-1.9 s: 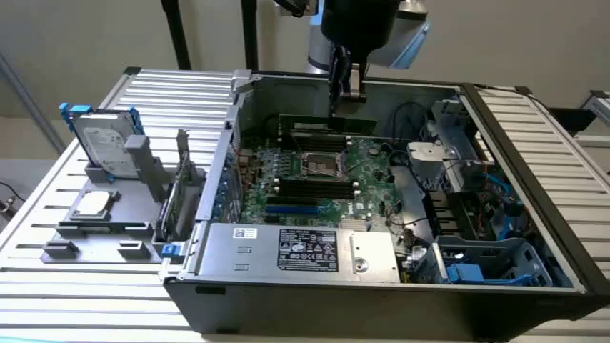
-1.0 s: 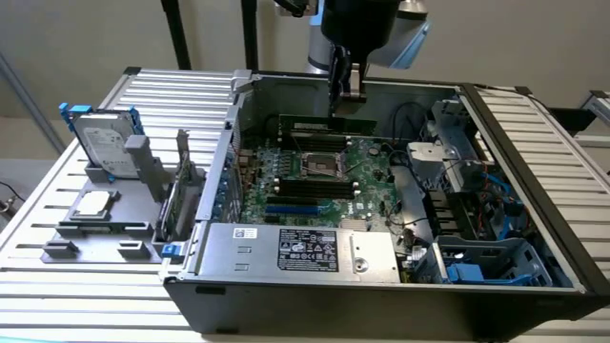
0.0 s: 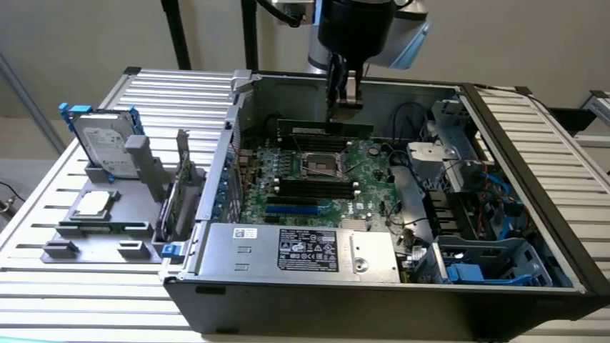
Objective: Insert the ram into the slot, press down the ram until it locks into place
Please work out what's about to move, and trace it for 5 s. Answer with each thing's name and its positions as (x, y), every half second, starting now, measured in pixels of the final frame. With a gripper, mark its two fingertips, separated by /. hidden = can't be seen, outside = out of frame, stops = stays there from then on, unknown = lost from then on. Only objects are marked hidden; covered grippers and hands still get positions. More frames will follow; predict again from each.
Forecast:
green RAM stick: (325, 129) (323, 133) (322, 137) (321, 141) (321, 145) (320, 149) (321, 154) (321, 158) (321, 162) (322, 166) (322, 171)
gripper: (331, 128)/(331, 129) (329, 132)/(329, 133) (328, 136)/(328, 137) (327, 140)/(327, 142) (326, 145)/(327, 147) (326, 150)/(326, 151) (325, 154)/(325, 156) (325, 159)/(325, 160) (325, 163)/(326, 164) (326, 167)/(326, 169) (327, 171)/(327, 172)

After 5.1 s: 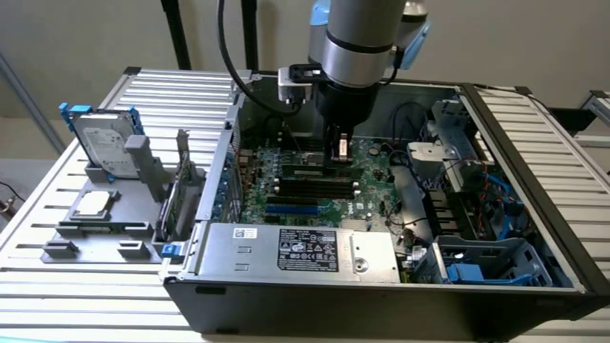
green RAM stick: (322, 171) (321, 173) (320, 175) (319, 177) (318, 179) stops
gripper: (327, 172)/(327, 173) (326, 175)/(326, 176) (324, 177)/(324, 179) (322, 179)/(322, 180) (321, 180)/(321, 182) stops

